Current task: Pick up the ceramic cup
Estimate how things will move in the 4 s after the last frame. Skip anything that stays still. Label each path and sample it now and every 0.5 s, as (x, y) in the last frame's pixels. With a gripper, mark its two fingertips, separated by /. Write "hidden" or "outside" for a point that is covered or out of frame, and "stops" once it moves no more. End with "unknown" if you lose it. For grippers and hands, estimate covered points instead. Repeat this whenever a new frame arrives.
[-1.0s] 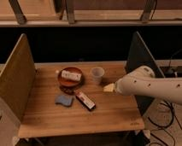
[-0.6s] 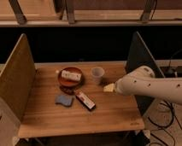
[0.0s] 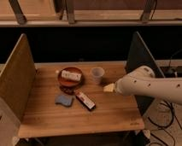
white cup: (98, 75) (98, 75) (98, 75) (98, 75) (98, 75) (98, 75) (98, 75) (98, 74) (98, 70)
robot's right gripper: (106, 90)/(126, 93) (106, 90)/(126, 93) (106, 88)/(126, 91) (105, 81)/(124, 83) (102, 77)/(121, 78) (100, 74)/(117, 76) (98, 75)/(112, 77) (99, 77)/(104, 77) (101, 71)/(104, 71)

